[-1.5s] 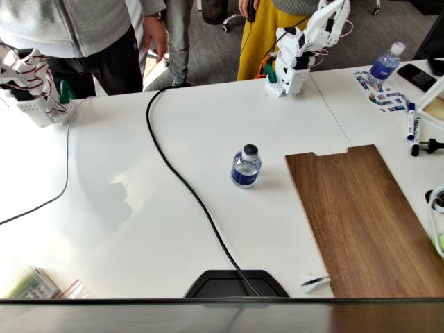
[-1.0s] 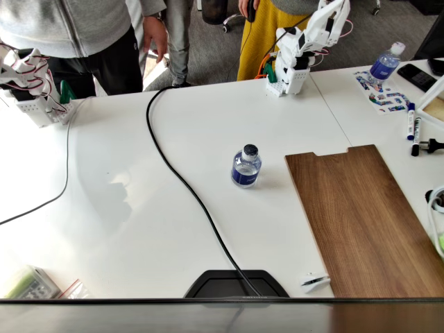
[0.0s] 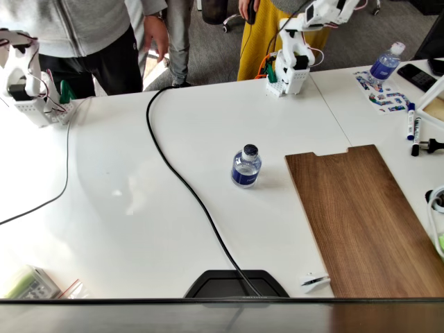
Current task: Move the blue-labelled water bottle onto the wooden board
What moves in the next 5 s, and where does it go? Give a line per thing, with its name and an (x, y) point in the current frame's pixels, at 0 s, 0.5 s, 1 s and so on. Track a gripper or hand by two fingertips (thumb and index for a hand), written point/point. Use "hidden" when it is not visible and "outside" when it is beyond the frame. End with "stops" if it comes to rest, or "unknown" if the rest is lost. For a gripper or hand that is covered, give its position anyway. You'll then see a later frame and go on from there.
white robot gripper: outside outside (272, 10)/(302, 29) (242, 35)/(272, 60) (243, 87)/(270, 112) (277, 104)/(304, 127) (260, 118)/(287, 136) (244, 130)/(270, 144) (232, 131)/(257, 146) (228, 139)/(252, 153) (227, 149)/(251, 161)
human hand on the left: (146, 51)/(158, 62) (143, 51)/(155, 60) (139, 50)/(152, 59) (130, 50)/(143, 61) (116, 50)/(130, 59) (111, 51)/(126, 60) (112, 52)/(127, 60) (113, 53)/(128, 61) (112, 52)/(127, 60) (110, 53)/(125, 61) (107, 54)/(122, 63)

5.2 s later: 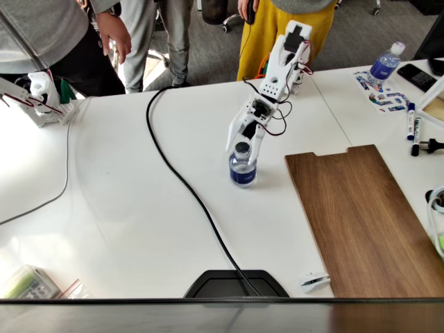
blue-labelled water bottle with dark cap: (243, 166) (238, 165) (234, 163) (236, 158) (243, 149) (263, 146) (303, 151) (343, 155) (344, 157) (342, 153) (340, 166)
white robot gripper: (226, 153)/(250, 164) (226, 154)/(246, 165) (225, 155)/(243, 165) (227, 149)/(245, 158) (230, 138)/(251, 145) (254, 133)/(275, 139) (307, 135)/(329, 140) (360, 137)/(382, 142) (360, 141)/(381, 144) (358, 135)/(377, 138) (356, 151)/(373, 154)

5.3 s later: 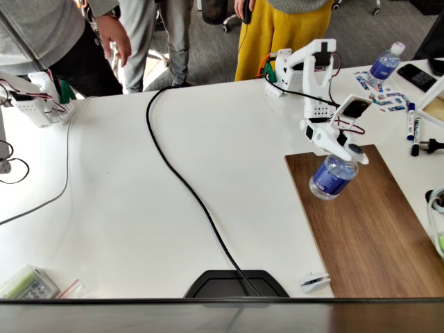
blue-labelled water bottle with dark cap: (335, 173) (351, 173) (350, 178) (341, 182) (335, 184) (333, 186) stops
white robot gripper: (350, 160)/(367, 163) (369, 162)/(384, 163) (367, 167)/(382, 169) (356, 174)/(371, 175) (348, 175)/(365, 176) (339, 179)/(368, 176) (340, 173)/(377, 168) outside outside outside outside
human hand on the left: (107, 58)/(122, 67) (109, 58)/(123, 66) (110, 57)/(124, 65) (107, 56)/(122, 65) (105, 58)/(119, 66) (104, 59)/(118, 67) (105, 60)/(118, 68) (108, 58)/(121, 67) (112, 54)/(125, 64) (116, 51)/(130, 62) (130, 46)/(142, 57)
human hand on the right: (251, 10)/(243, 19) (250, 10)/(242, 19) (250, 10)/(242, 19) (250, 10)/(242, 19) (251, 10)/(243, 19) (249, 10)/(241, 19) (250, 12)/(243, 20) (250, 12)/(242, 21) (246, 11)/(238, 20) stops

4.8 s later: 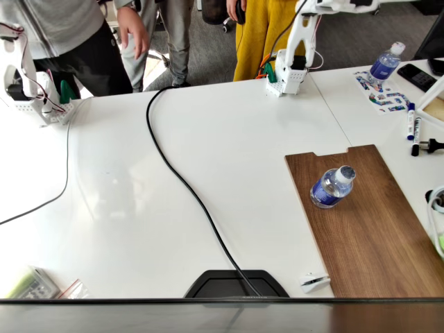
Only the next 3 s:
human hand on the left: (125, 47)/(136, 58) (139, 43)/(150, 55) (148, 43)/(160, 53) (153, 44)/(164, 55) (157, 42)/(168, 53) stops
human hand on the right: (243, 10)/(237, 21) (248, 12)/(240, 22) (254, 14)/(246, 23) (261, 14)/(253, 22) (264, 14)/(255, 22) (262, 14)/(253, 22) (260, 15)/(251, 22)

